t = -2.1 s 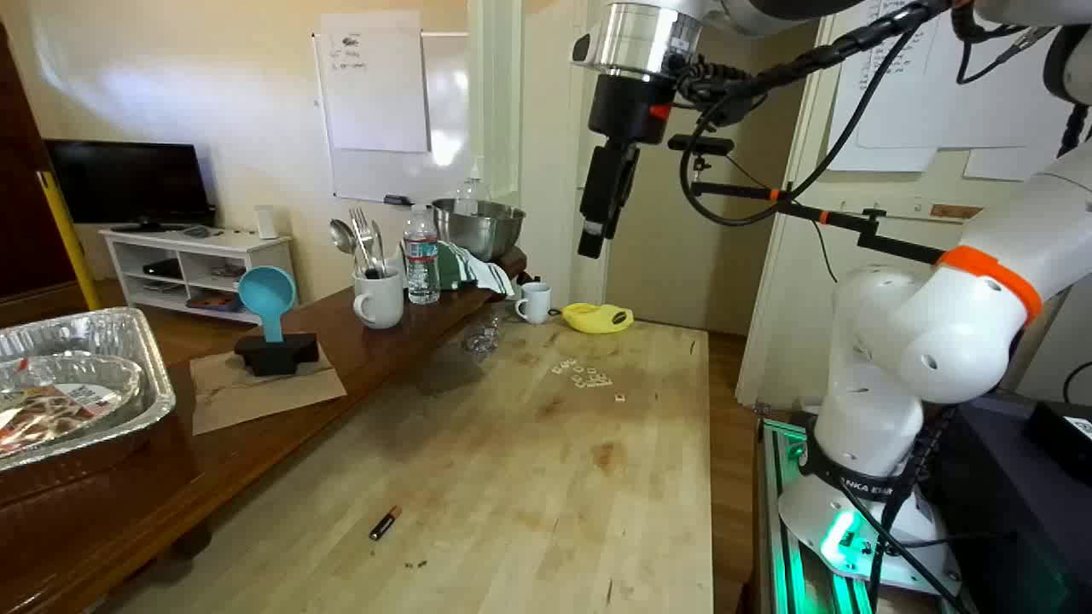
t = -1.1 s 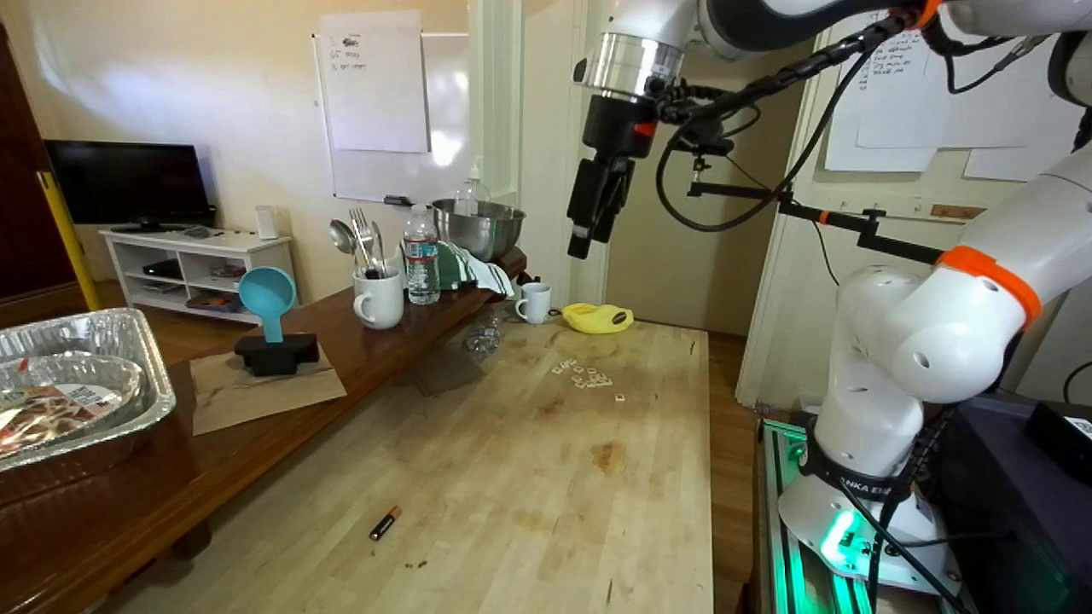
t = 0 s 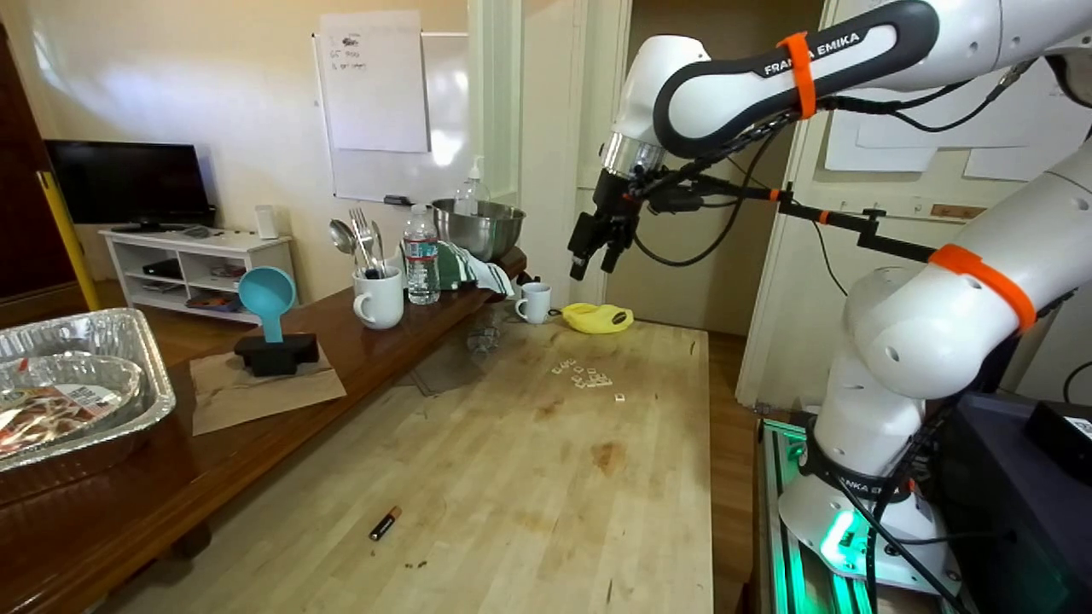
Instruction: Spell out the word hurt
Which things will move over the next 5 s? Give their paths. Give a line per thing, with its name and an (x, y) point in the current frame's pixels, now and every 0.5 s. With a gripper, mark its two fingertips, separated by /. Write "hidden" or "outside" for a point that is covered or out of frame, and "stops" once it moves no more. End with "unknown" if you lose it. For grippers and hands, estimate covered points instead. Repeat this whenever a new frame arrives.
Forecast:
gripper: (605, 271)/(577, 279) (609, 274)/(579, 280) (615, 294)/(587, 304) (615, 312)/(589, 325) (616, 326)/(596, 341) (611, 335)/(598, 353) (610, 335)/(597, 353) (610, 335)/(597, 353) (610, 338)/(598, 356) (605, 340)/(596, 360) (601, 343)/(594, 362)

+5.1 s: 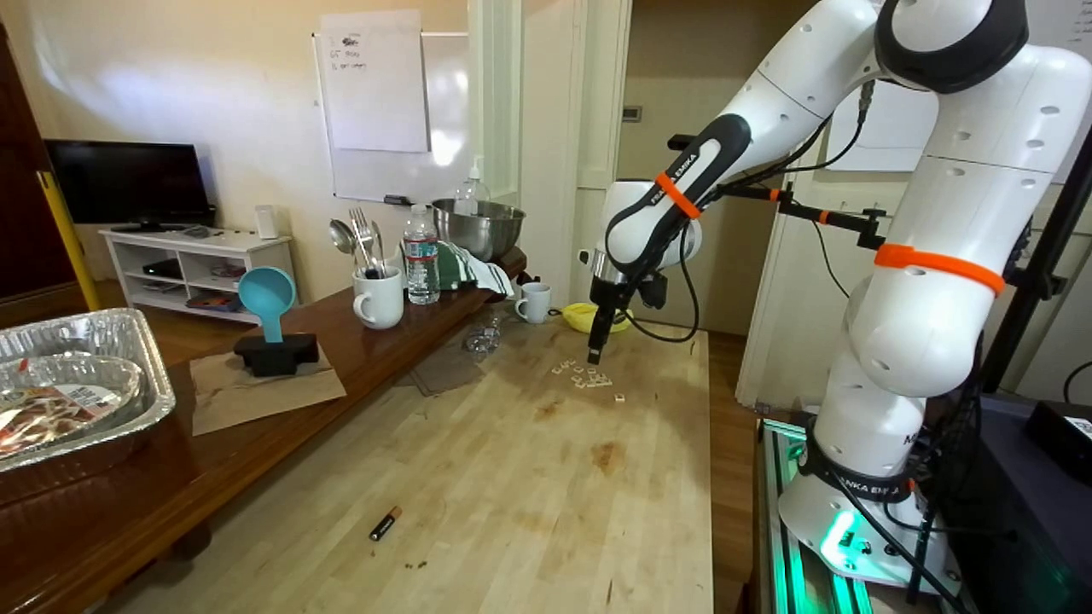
white letter tile: (580, 385) (580, 385) (580, 385) (580, 385) (578, 385) (568, 390) (558, 397) stops
gripper: (600, 344)/(594, 363) (593, 360)/(590, 371) (583, 376)/(583, 376) (576, 380)/(576, 380) (573, 382)/(573, 382) (564, 388)/(564, 388) (551, 395)/(551, 395) (546, 399)/(546, 400) (547, 400)/(547, 400) (550, 390)/(550, 390) (557, 373)/(557, 373)

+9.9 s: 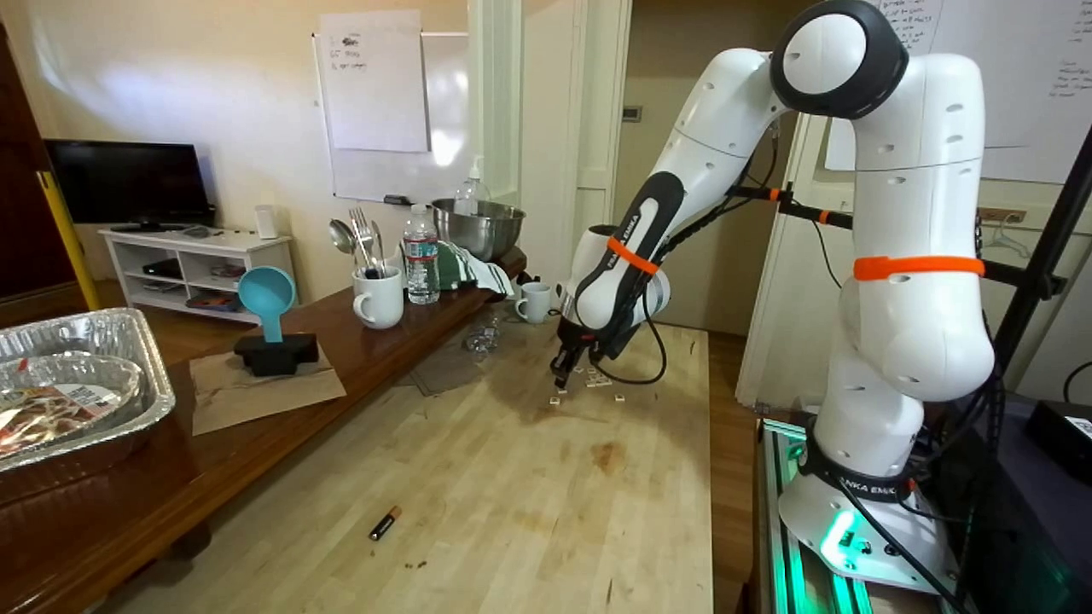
gripper: (559, 385)/(559, 386) (558, 389)/(557, 389) (557, 392)/(556, 392) (556, 392)/(555, 392) (554, 393)/(554, 394) (555, 393)/(554, 393) (554, 386)/(554, 386) (559, 374)/(558, 374) (572, 363)/(572, 363) stops

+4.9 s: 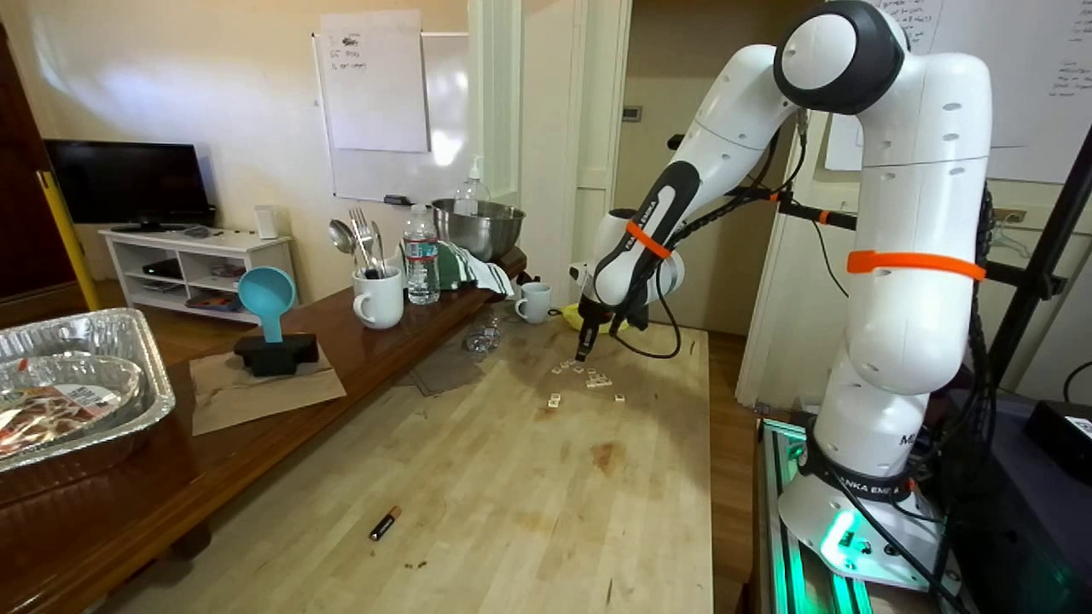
white letter tile: (578, 370) (578, 370) (577, 370) (575, 373) (572, 376) (570, 382) (567, 385) (563, 390) stops
gripper: (579, 360)/(579, 360) (577, 364)/(577, 364) (572, 365)/(572, 365) (572, 365)/(572, 365) (570, 367)/(570, 367) (568, 377)/(568, 377) (565, 381)/(565, 381) stops

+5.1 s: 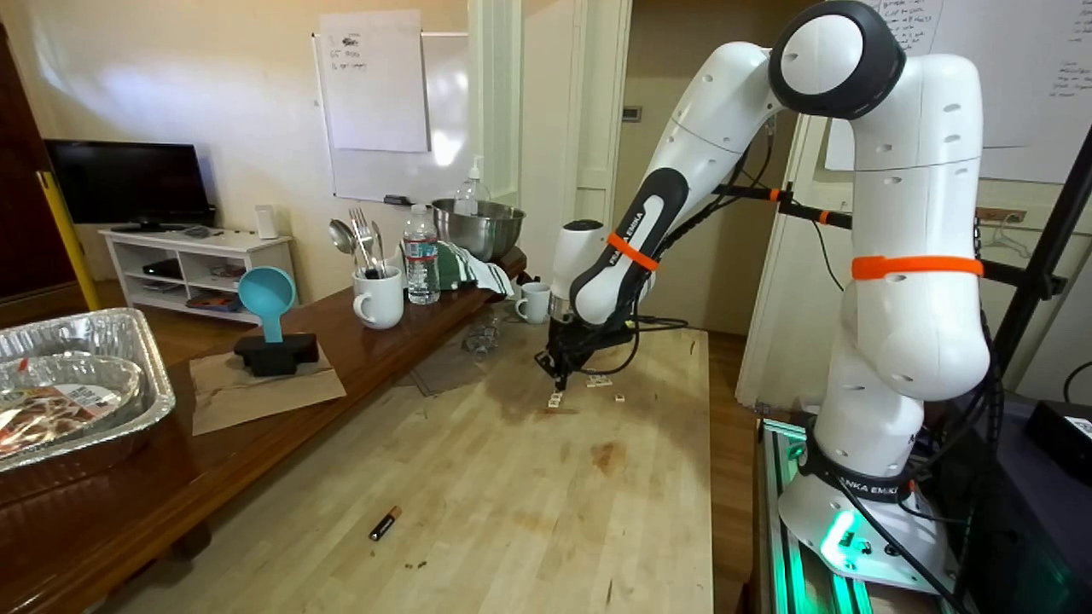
gripper: (560, 388)/(560, 388) (560, 389)/(560, 389) (560, 389)/(560, 389) (560, 388)/(560, 389) (558, 382)/(557, 382) (567, 374)/(567, 374) (581, 375)/(581, 375) stops

